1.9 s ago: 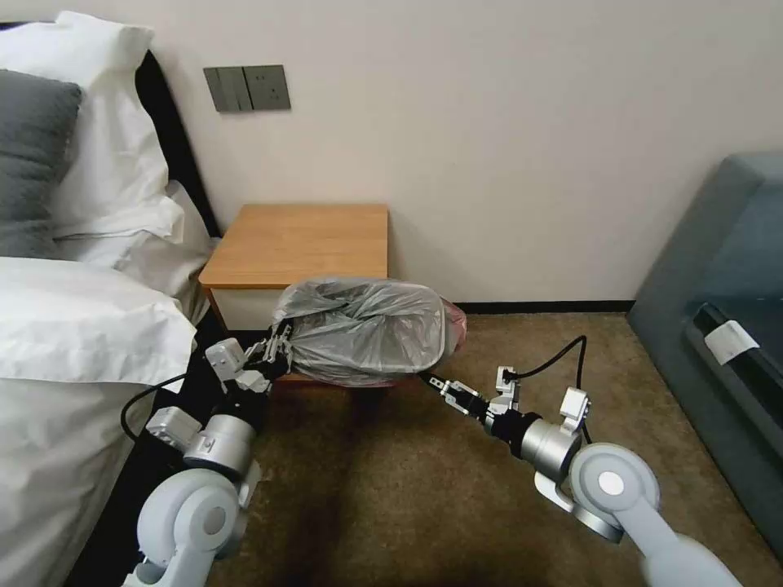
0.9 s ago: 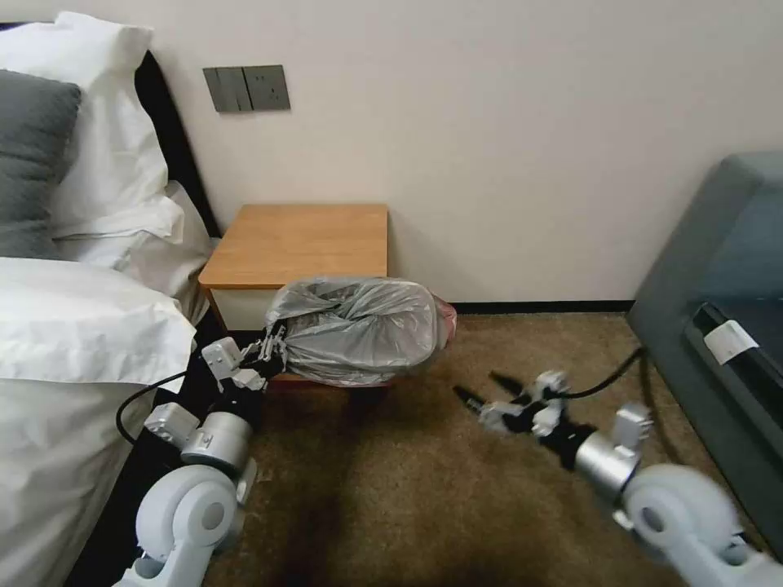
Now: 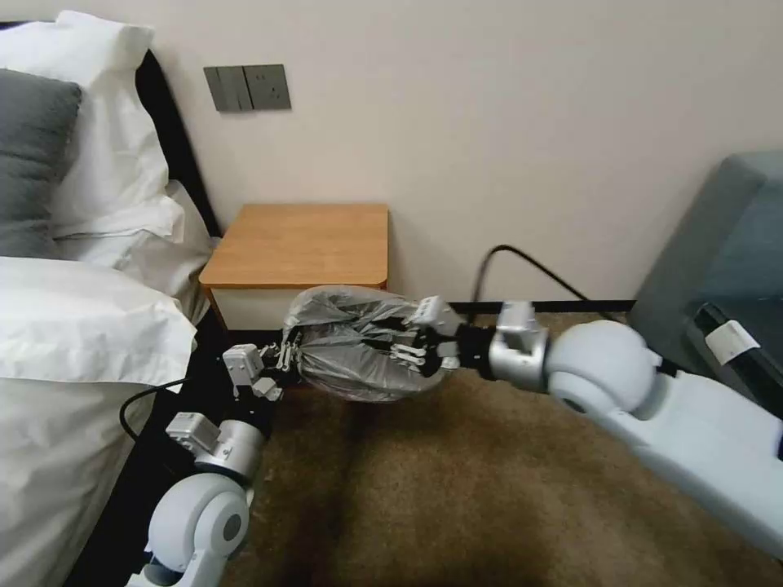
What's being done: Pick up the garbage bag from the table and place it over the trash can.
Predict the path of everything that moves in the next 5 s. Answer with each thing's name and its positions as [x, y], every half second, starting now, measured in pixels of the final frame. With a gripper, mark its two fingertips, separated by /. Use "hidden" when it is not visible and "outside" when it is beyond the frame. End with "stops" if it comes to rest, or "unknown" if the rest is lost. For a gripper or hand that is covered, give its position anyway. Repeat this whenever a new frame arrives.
robot's left gripper: [295, 318]/[300, 317] [297, 318]/[303, 317] [299, 316]/[304, 316] [302, 316]/[308, 316] [305, 314]/[311, 314] [308, 314]/[313, 314] [311, 314]/[317, 314] [316, 315]/[322, 315] [318, 317]/[324, 317] [312, 319]/[317, 319] [304, 321]/[310, 320]
robot's right gripper: [373, 324]/[365, 342] [356, 334]/[356, 334] [353, 339]/[353, 339] [358, 332]/[357, 332] [358, 334]/[358, 334] [358, 338]/[358, 338] [360, 340]/[360, 340] [362, 342]/[362, 343] [365, 345]/[365, 345] [360, 342]/[359, 342] [357, 345]/[357, 345]

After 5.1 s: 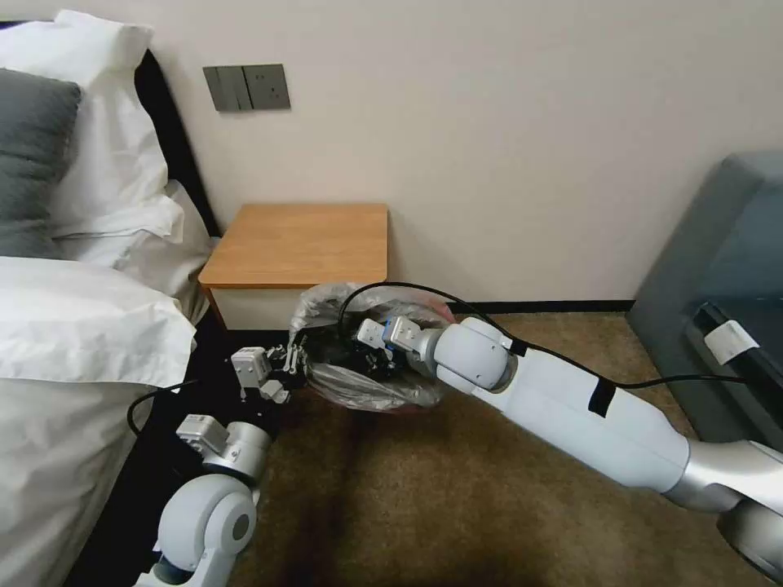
gray plastic garbage bag: [372, 346] [365, 349] [355, 363] [351, 375] [354, 389] [357, 401] [358, 409] [360, 417] [356, 418] [352, 419] [349, 419]
beige trash can: [372, 351] [365, 353] [355, 367] [351, 380] [353, 397] [356, 410] [357, 419] [358, 428] [355, 429] stops
robot's left gripper: [301, 320]/[307, 320] [295, 324]/[300, 323] [286, 343]/[292, 341] [280, 363]/[285, 361] [286, 377]/[291, 374] [296, 397]/[301, 395] [296, 403]/[301, 401] [288, 409]/[307, 401] [258, 408]/[306, 395] [236, 375]/[294, 374] [229, 362]/[300, 367]
robot's right gripper: [357, 346]/[357, 346] [363, 351]/[363, 351] [367, 340]/[367, 340] [449, 301]/[449, 301] [508, 321]/[477, 326] [536, 332]/[472, 337] [537, 331]/[472, 335] [540, 330]/[476, 333] [542, 329]/[478, 331] [541, 348]/[478, 349] [566, 376]/[497, 377]

